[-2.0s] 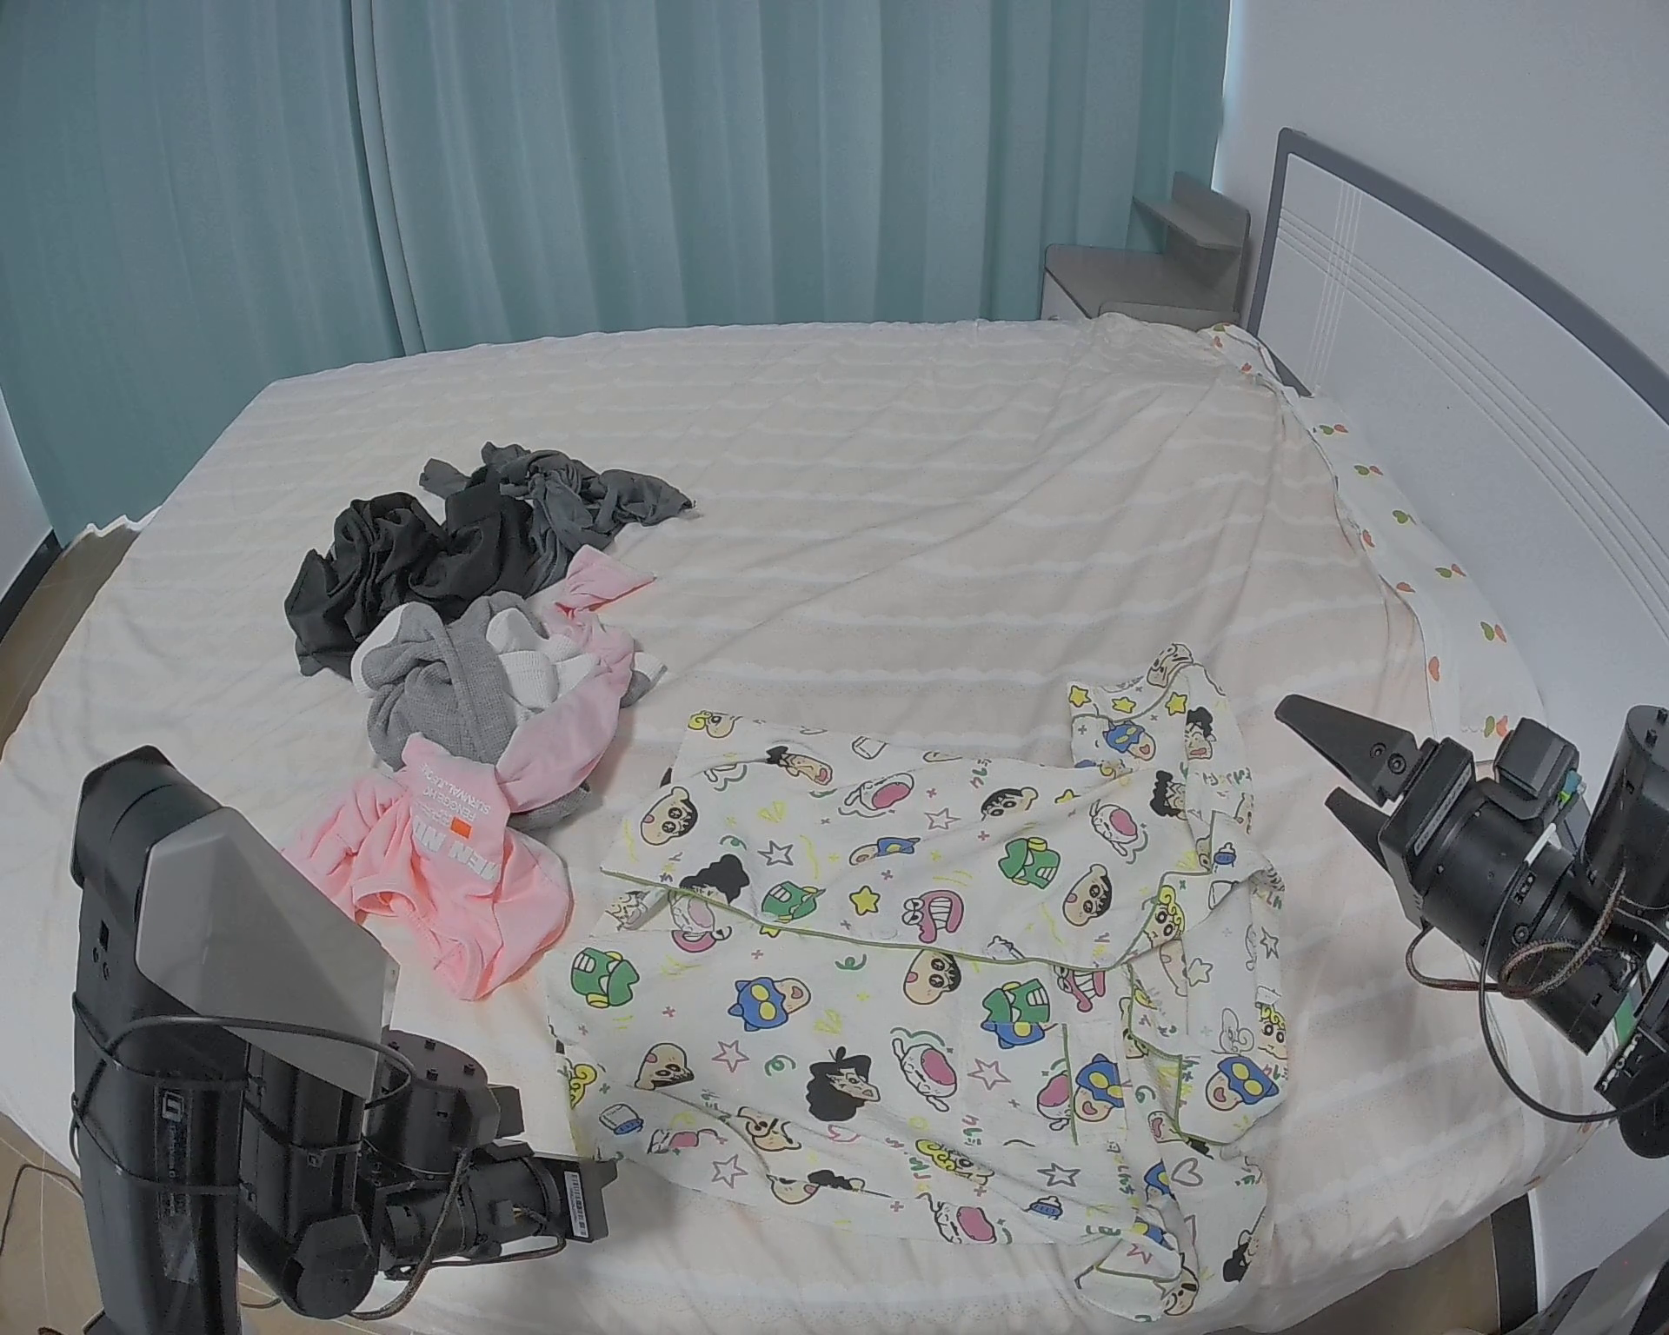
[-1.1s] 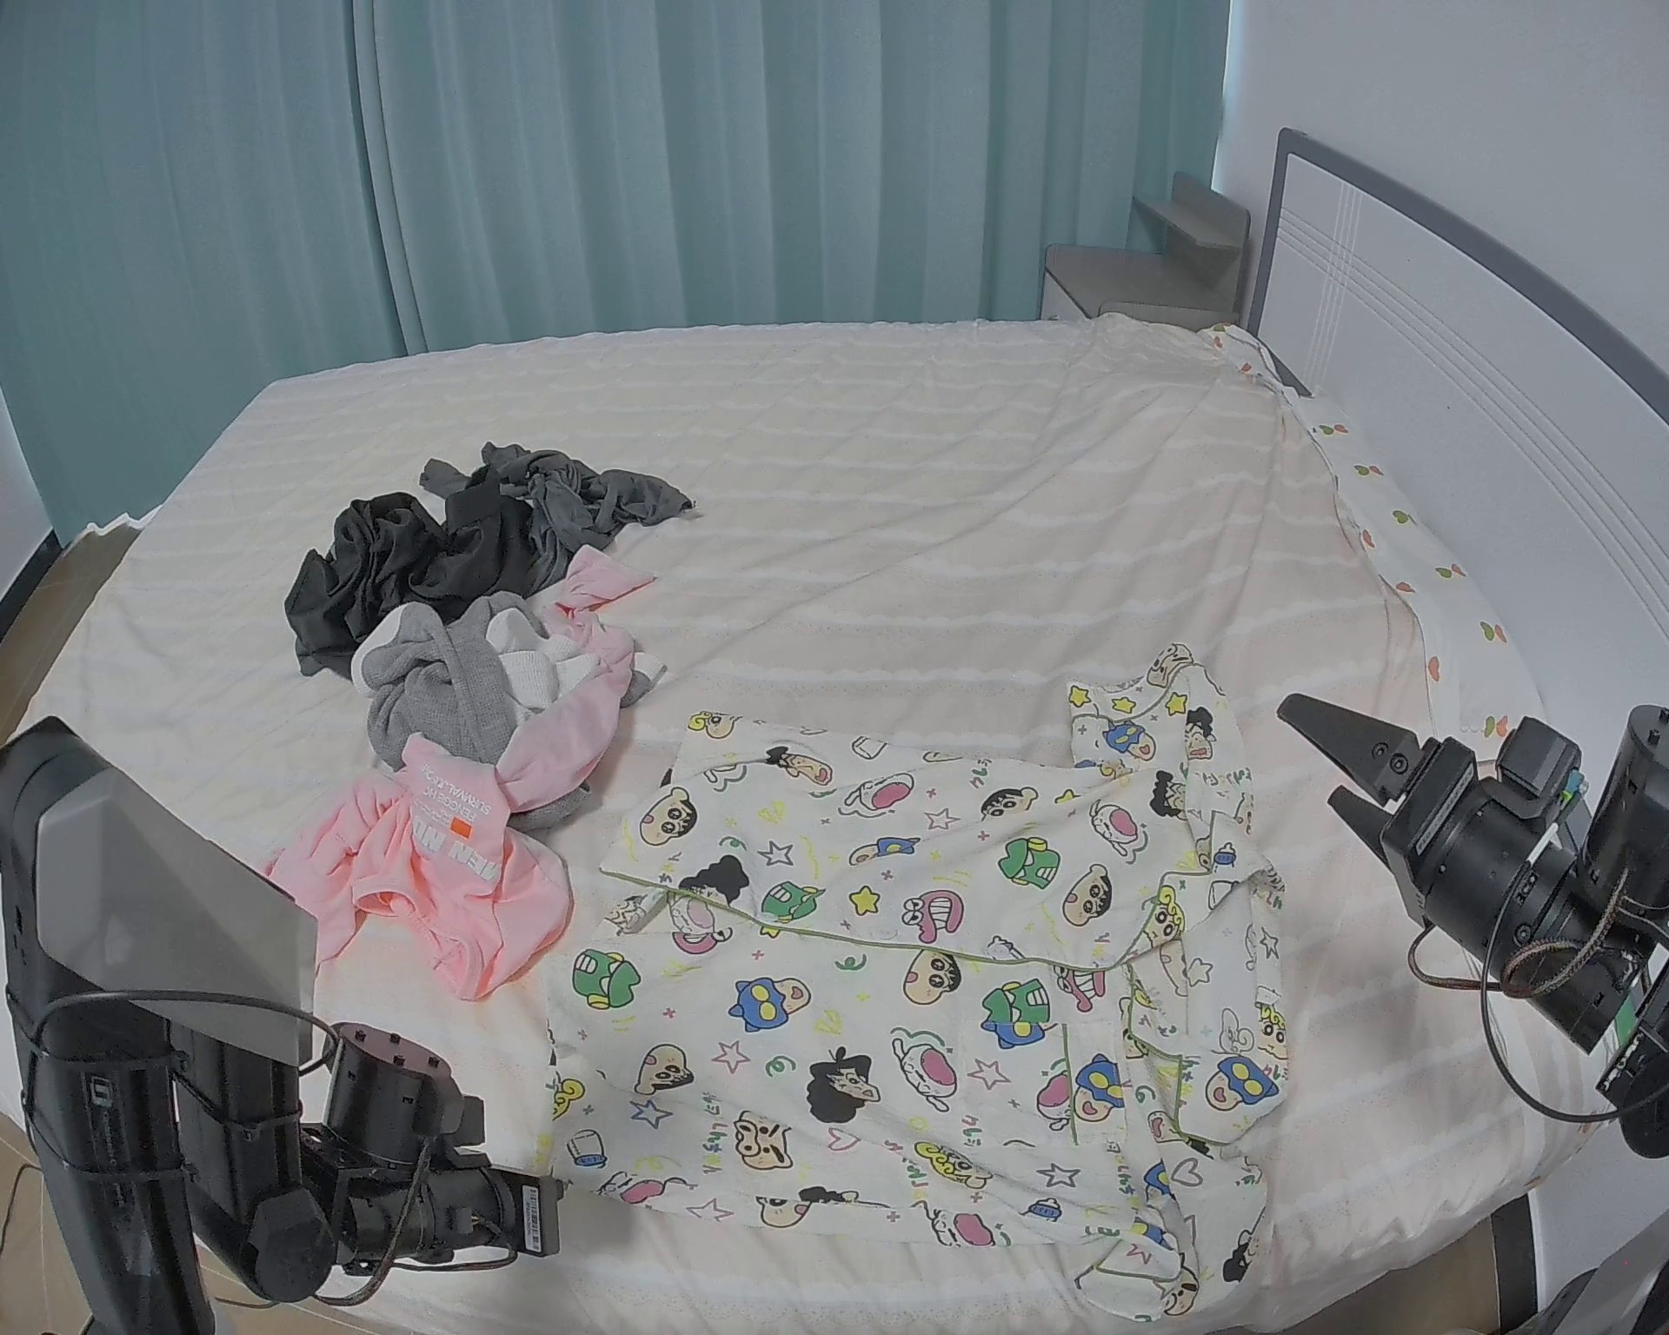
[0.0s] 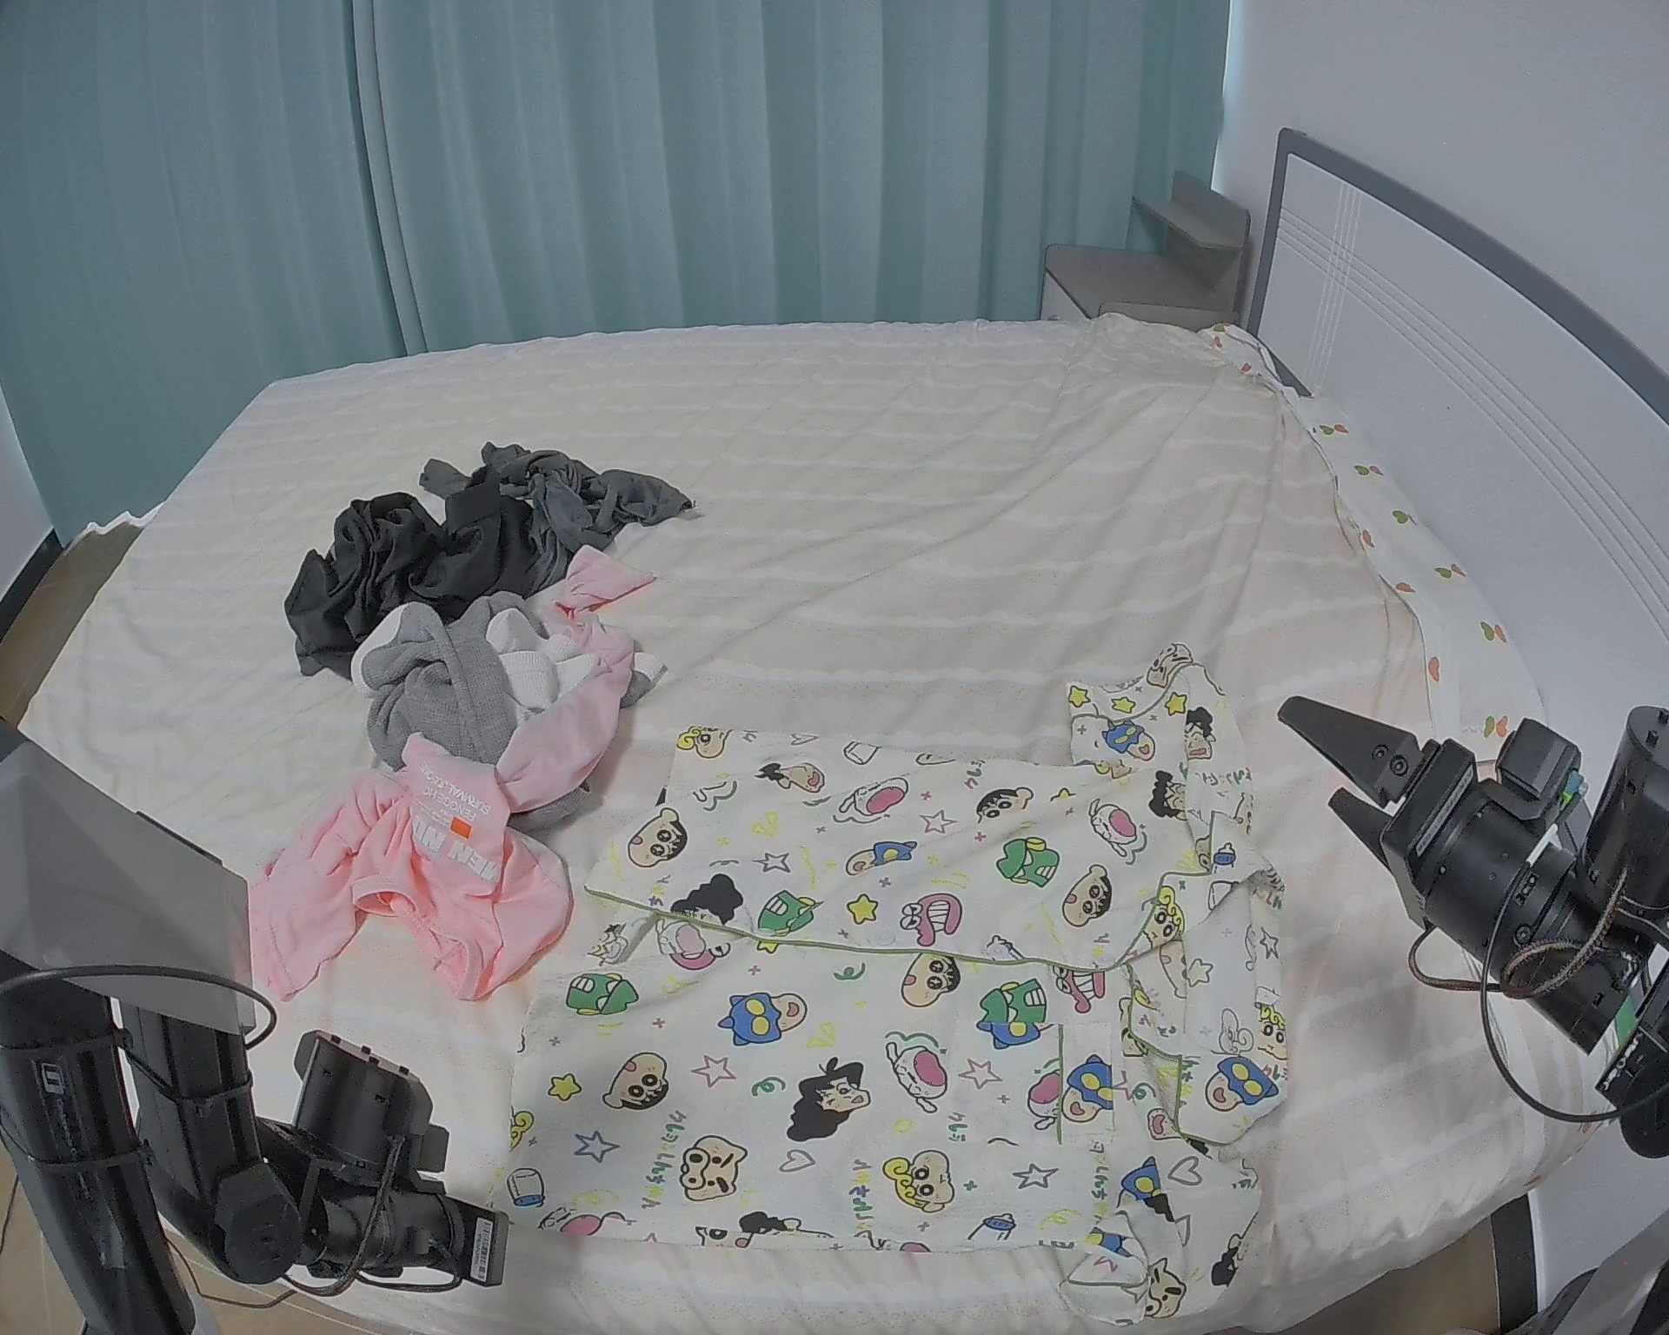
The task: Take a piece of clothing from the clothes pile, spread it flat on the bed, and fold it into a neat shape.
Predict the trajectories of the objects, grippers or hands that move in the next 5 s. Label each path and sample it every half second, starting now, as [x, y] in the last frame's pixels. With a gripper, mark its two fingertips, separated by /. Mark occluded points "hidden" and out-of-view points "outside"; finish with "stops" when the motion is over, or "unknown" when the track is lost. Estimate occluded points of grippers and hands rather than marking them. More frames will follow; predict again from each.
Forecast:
robot's left gripper: [486, 1227]/[491, 1228] [476, 1228]/[495, 1235] [422, 1165]/[539, 1202] [408, 1056]/[520, 1075] [419, 1043]/[529, 1060] [435, 1064]/[546, 1082] stops
robot's right gripper: [1297, 693]/[1339, 785] [1294, 698]/[1337, 789] [1300, 745]/[1354, 824] [1266, 857]/[1335, 912] [1280, 906]/[1329, 952] [1263, 915]/[1309, 950] [1233, 965]/[1281, 998] [1249, 970]/[1256, 978] [1271, 958]/[1272, 960] [1330, 921]/[1332, 923] [1358, 919]/[1360, 922]

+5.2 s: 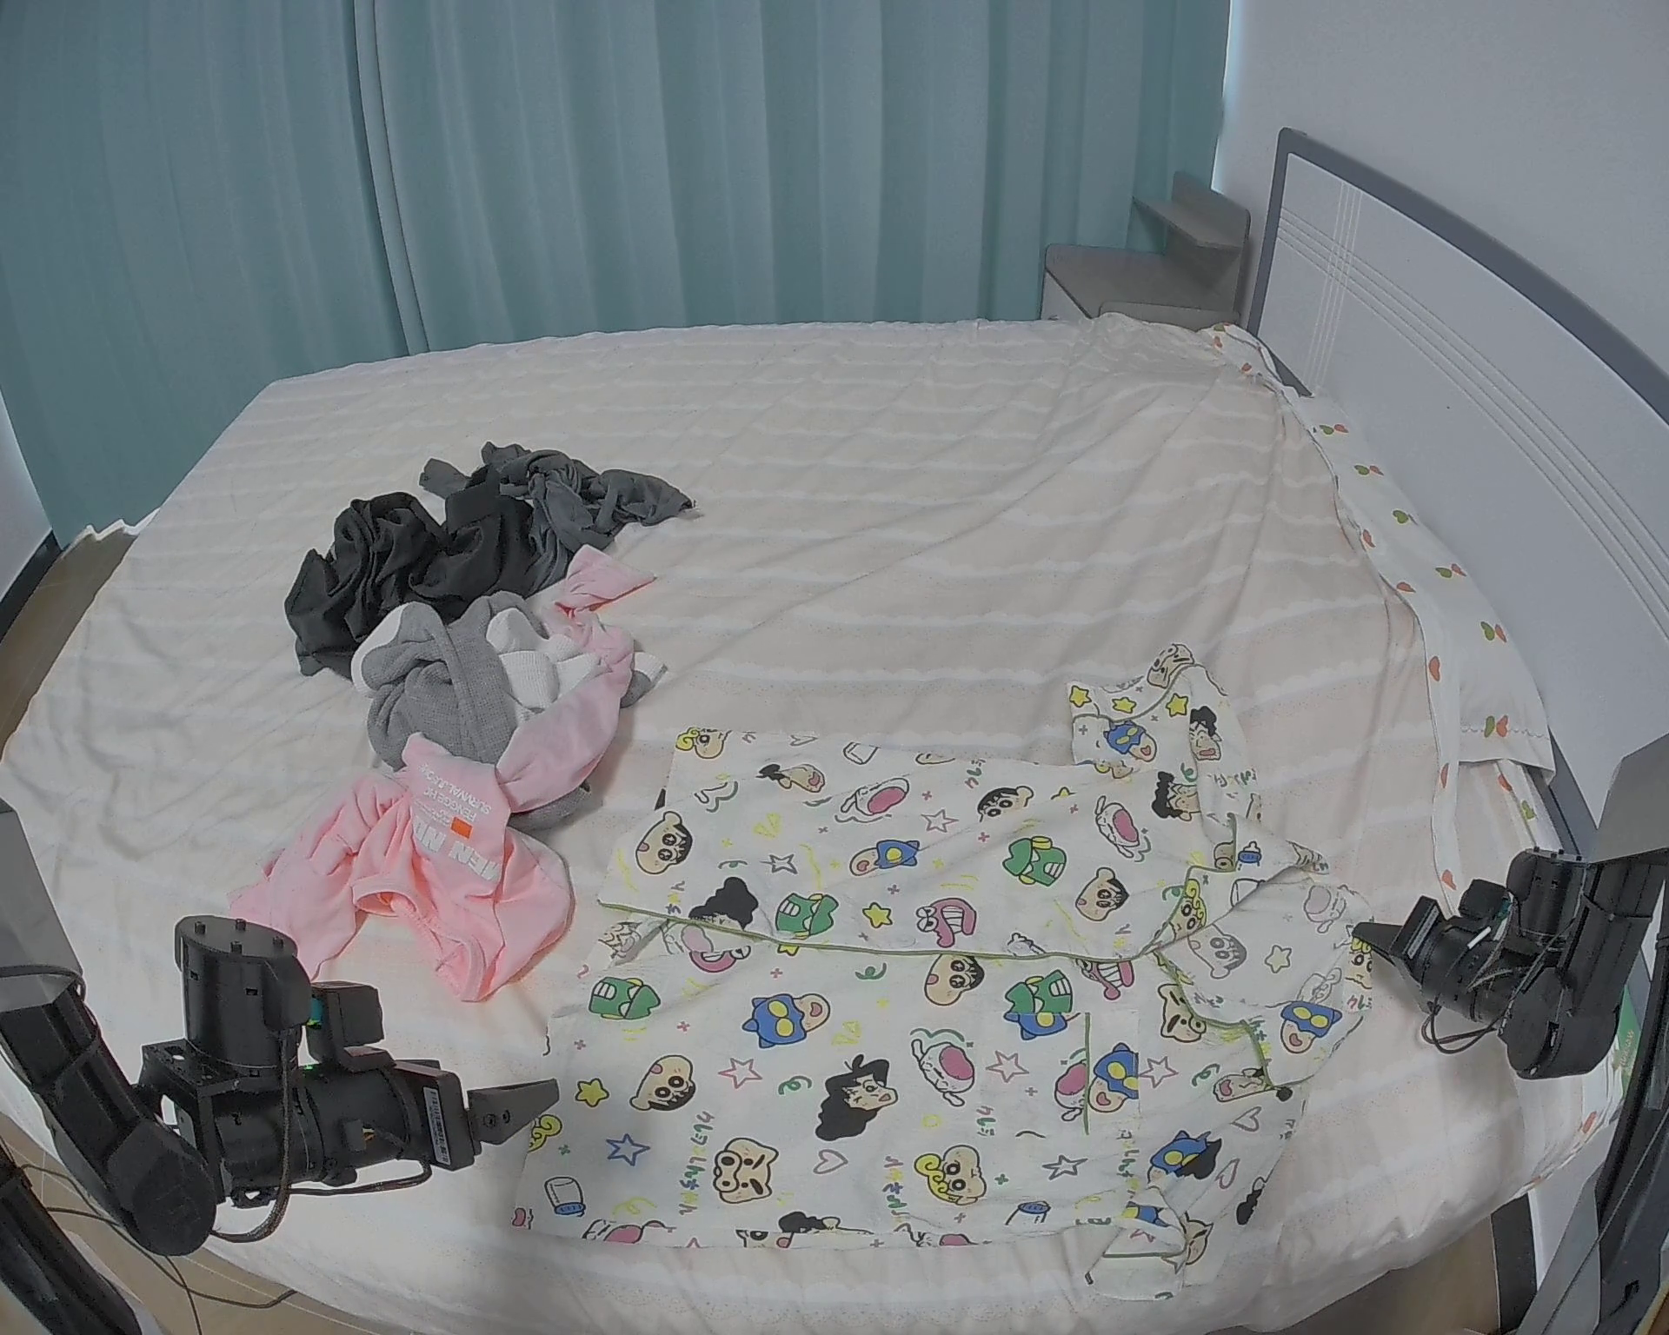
white cartoon-print pajama shirt: [957, 980] [971, 978] [973, 978] [973, 978] [973, 978] [973, 978] [973, 977] [973, 975] [973, 975] [972, 962] [967, 905]
robot's left gripper: [436, 1068]/[547, 1088] [439, 1069]/[550, 1089] [468, 1064]/[576, 1063] [502, 1031]/[606, 1010] [502, 1026]/[606, 1005] [500, 1026]/[605, 1005] [498, 1017]/[601, 996] [492, 1014]/[596, 992] [493, 1014]/[597, 992] [520, 1033]/[625, 1007] [570, 1096]/[652, 1017]
robot's right gripper: [1361, 919]/[1363, 922] [1375, 922]/[1382, 930] [1363, 862]/[1407, 916] [1309, 750]/[1356, 808] [1215, 691]/[1277, 739] [1178, 699]/[1245, 739] [1210, 704]/[1213, 706] [1225, 658]/[1228, 660] [1196, 645]/[1270, 679] [1254, 714]/[1327, 762] [1310, 845]/[1367, 915]

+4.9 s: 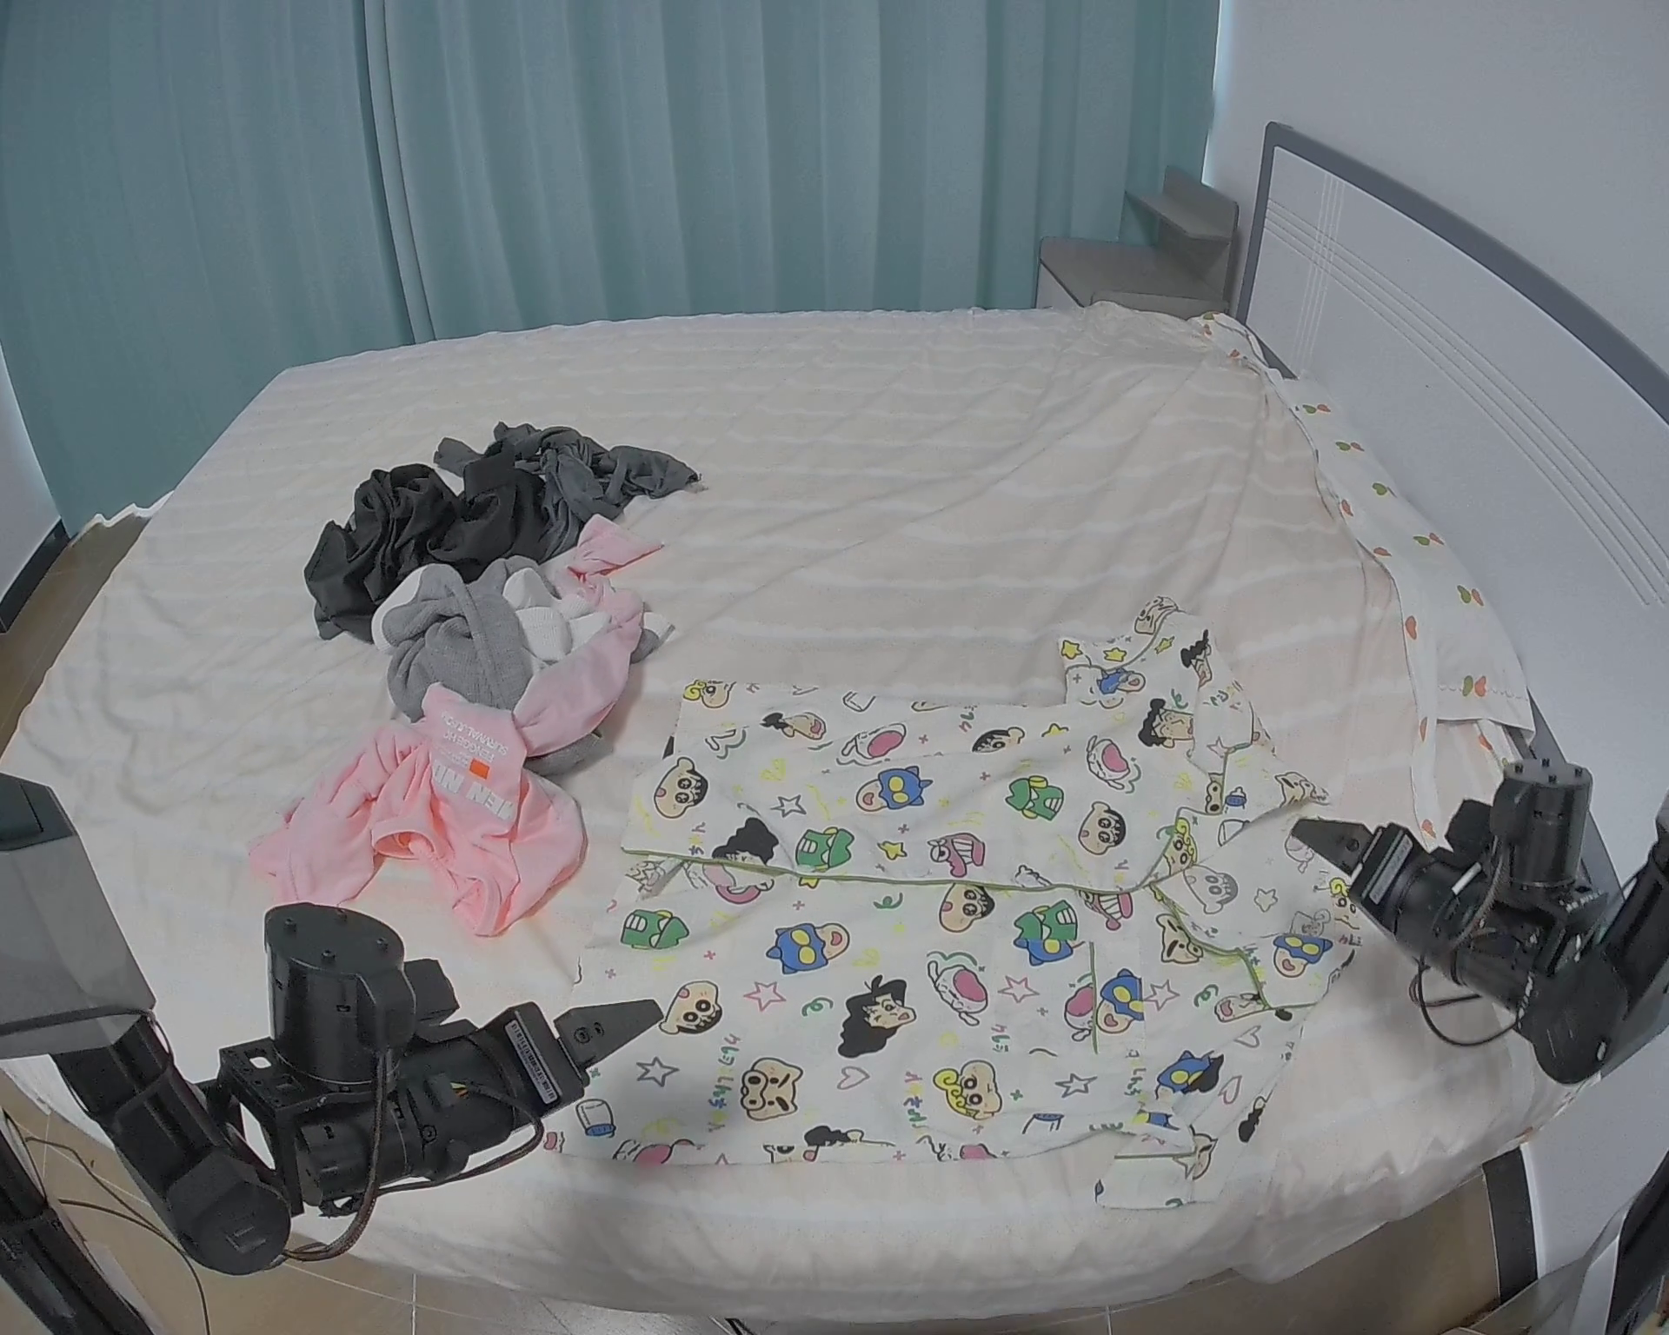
white cartoon-print pajama shirt: [968, 910] [964, 883] [961, 856] [960, 845] [962, 839] [957, 833] stops
robot's left gripper: [561, 1076]/[651, 1012] [560, 1110]/[645, 1029] [571, 1089]/[652, 1006] [576, 1051]/[655, 969] [601, 1004]/[605, 999] [553, 993]/[555, 989] [521, 963]/[523, 960] stops
robot's right gripper: [1302, 825]/[1365, 892] [1306, 871]/[1358, 940] [1289, 890]/[1345, 957] [1272, 902]/[1330, 966] [1229, 997]/[1300, 1051] [1190, 1059]/[1263, 1106] [1150, 1083]/[1223, 1110] [1132, 1059]/[1202, 1086] [1118, 1029]/[1186, 1058] [1102, 1005]/[1167, 1041] [1147, 1023]/[1150, 1025]

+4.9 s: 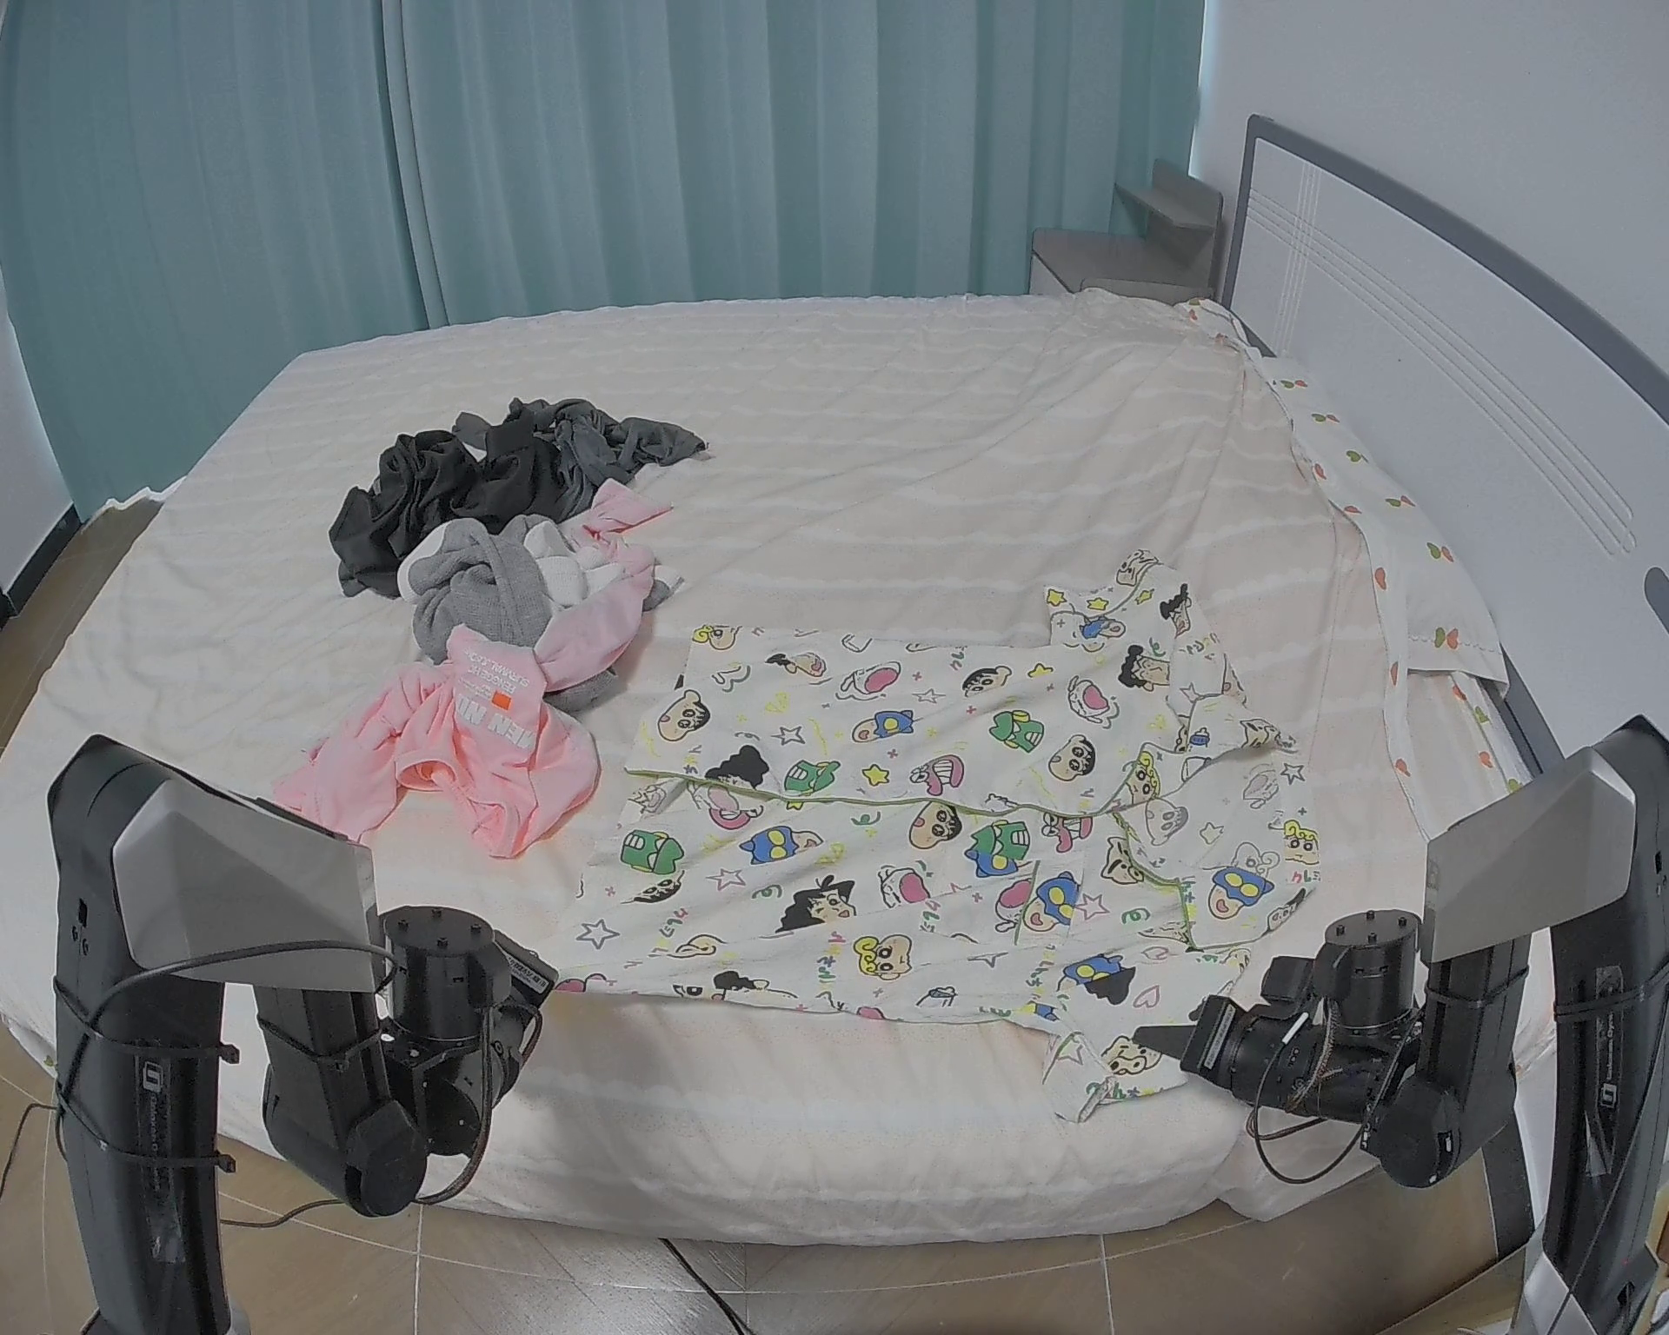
white cartoon-print pajama shirt: [944, 829] [945, 840] [946, 853] [946, 866] [947, 881] [951, 882] [964, 856] [976, 810] stops
robot's left gripper: [510, 962]/[512, 958] [525, 970]/[527, 967] [534, 1018]/[538, 1015] [537, 1046]/[541, 1043] [546, 1083]/[550, 1080] [565, 1074]/[570, 1072] [597, 972]/[601, 969] [609, 820]/[612, 817] [604, 770]/[608, 767] [616, 782]/[619, 778] [577, 811]/[646, 732]
robot's right gripper: [1139, 1022]/[1143, 1024] [1196, 1023]/[1198, 1026] [1230, 1053]/[1232, 1056] [1238, 1090]/[1241, 1092] [1246, 1113]/[1249, 1115] [1254, 1078]/[1257, 1080] [1269, 969]/[1271, 971] [1271, 865]/[1273, 868] [1265, 815]/[1267, 818] [1253, 810]/[1255, 812] [1243, 772]/[1273, 825]

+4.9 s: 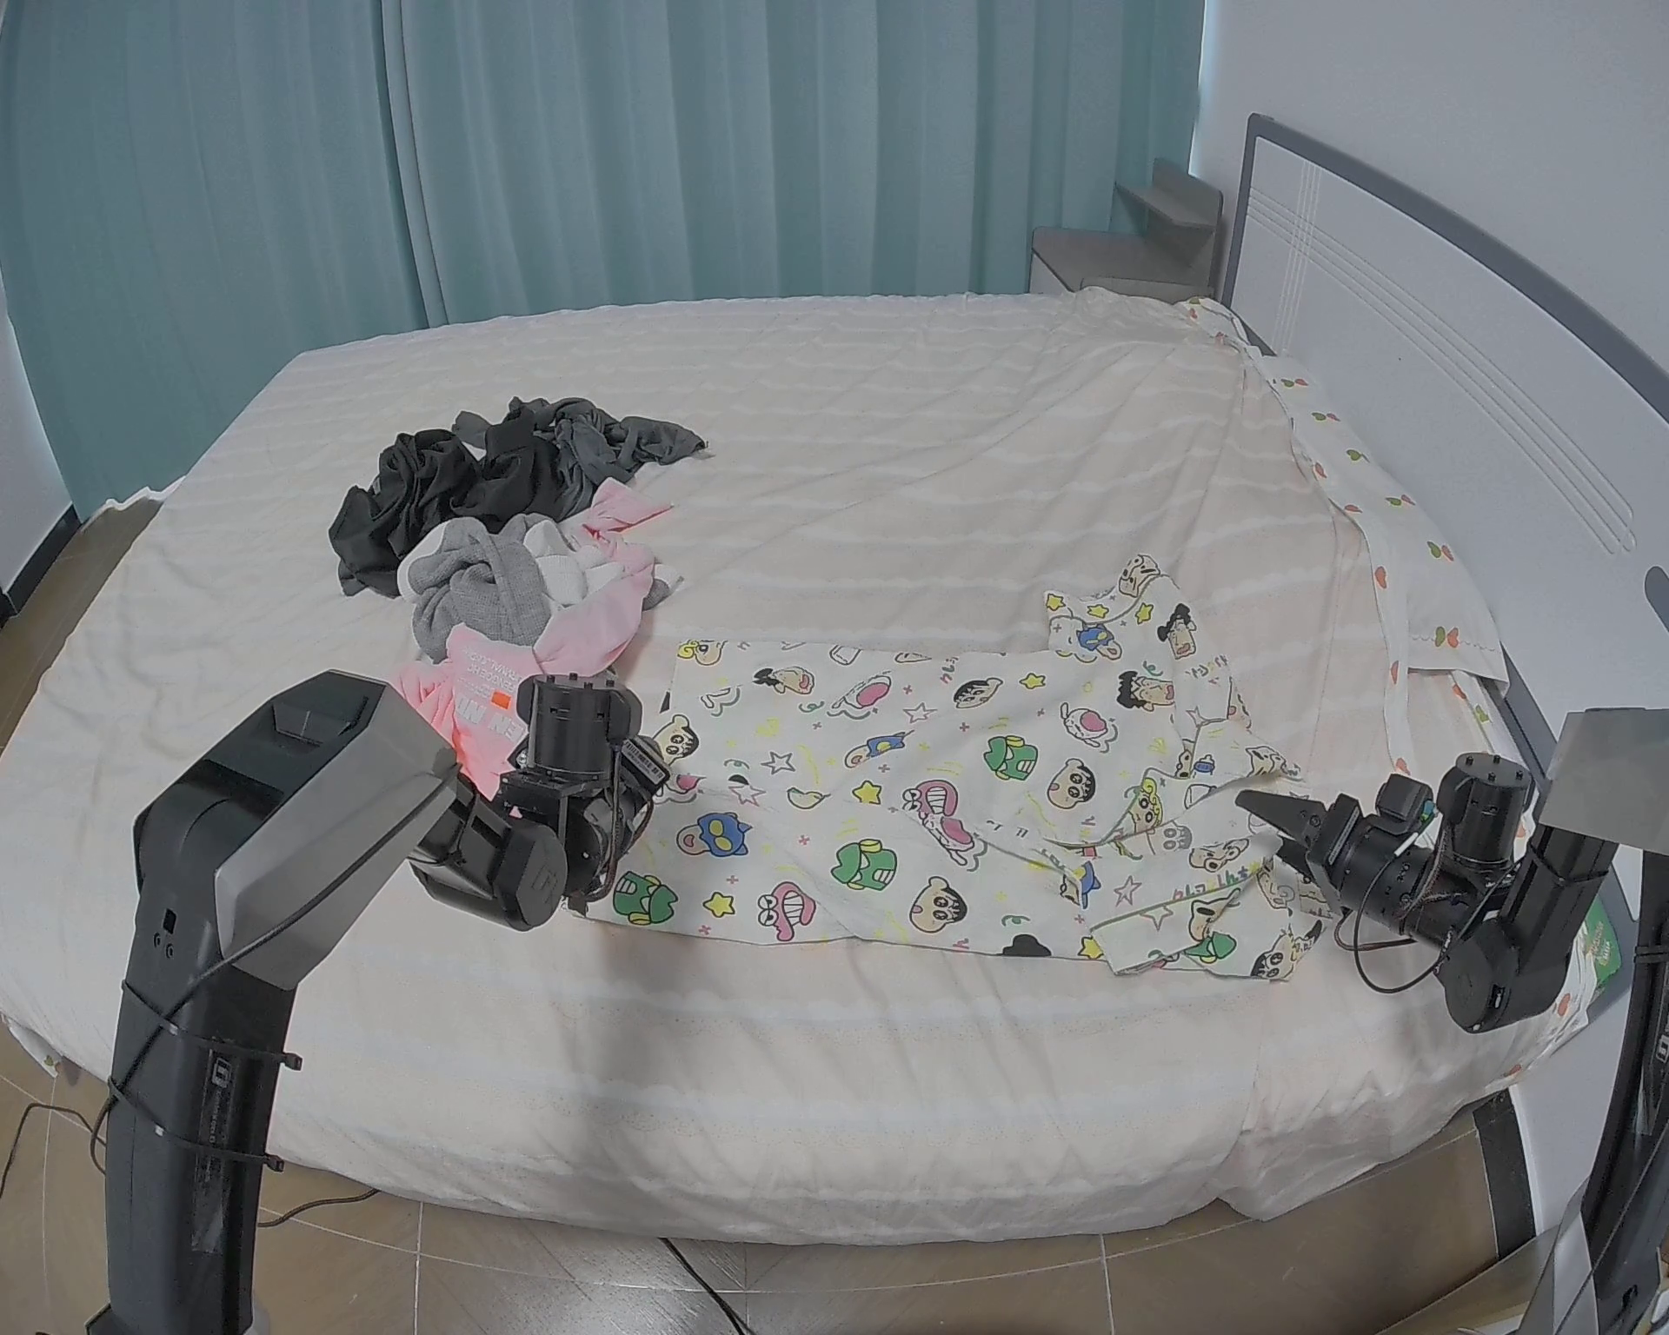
white cartoon-print pajama shirt: [975, 798] [975, 798] [975, 798] [975, 798] [977, 820] [979, 843] [981, 866] stops
robot's left gripper: [586, 807]/[645, 739] [525, 797]/[592, 713] [498, 894]/[553, 782] [521, 956]/[566, 839] [522, 968]/[569, 853] [537, 990]/[589, 878] [542, 1004]/[595, 895] stops
robot's right gripper: [1241, 782]/[1269, 828] [1272, 772]/[1303, 831] [1305, 785]/[1335, 859] [1235, 832]/[1268, 920] [1191, 886]/[1236, 970] [1167, 931]/[1227, 1015] [1145, 940]/[1197, 1032] [1145, 962]/[1198, 1050] [1159, 970]/[1182, 1011] [1176, 970]/[1179, 974] [1182, 921]/[1185, 925]

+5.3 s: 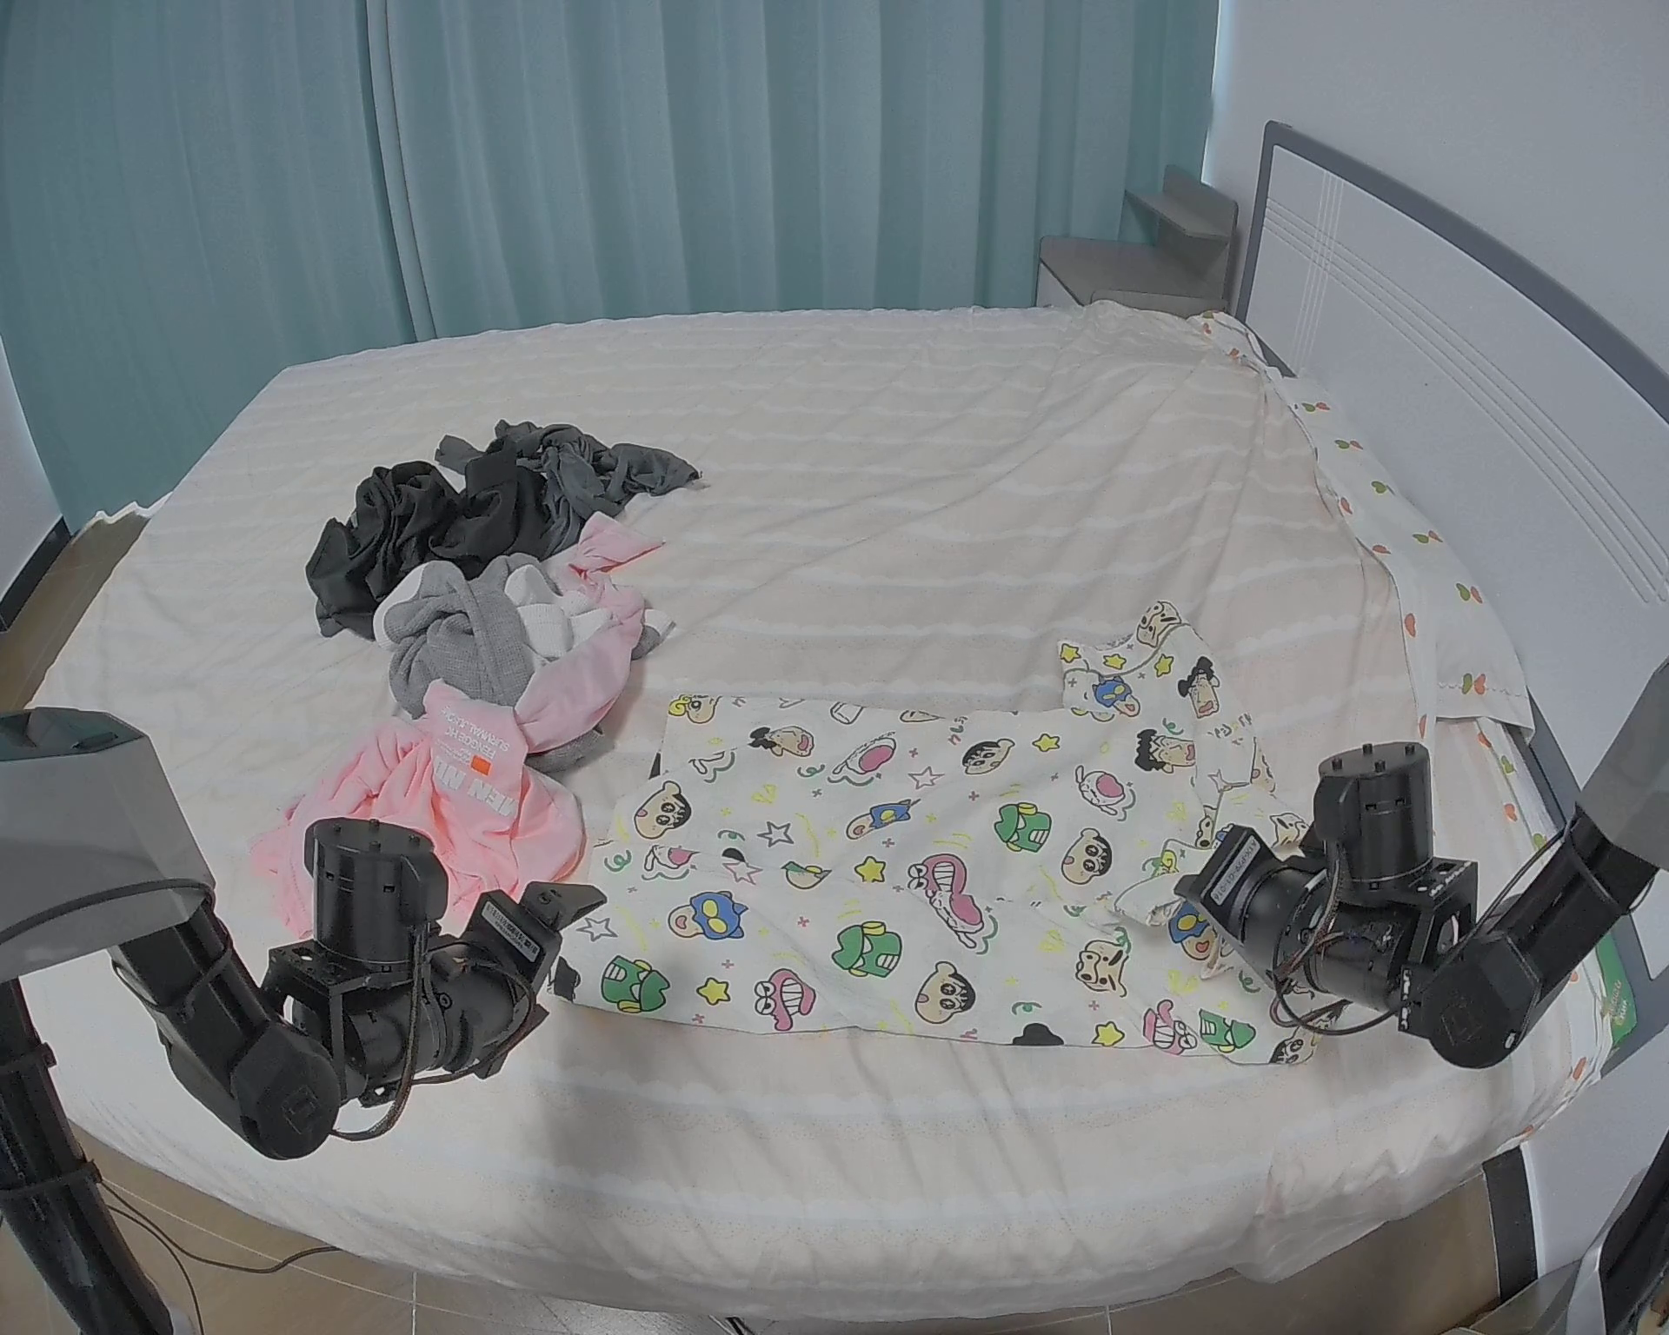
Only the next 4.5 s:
robot's right gripper: [1181, 869]/[1184, 873] [1196, 904]/[1200, 907] [1168, 1002]/[1172, 1005] [1138, 1030]/[1143, 1033] [1108, 1051]/[1160, 1074] [1122, 1004]/[1205, 1060] [1159, 1023]/[1234, 1083] [1173, 979]/[1236, 1054] [1207, 926]/[1263, 1008] [1188, 1004]/[1253, 1077]

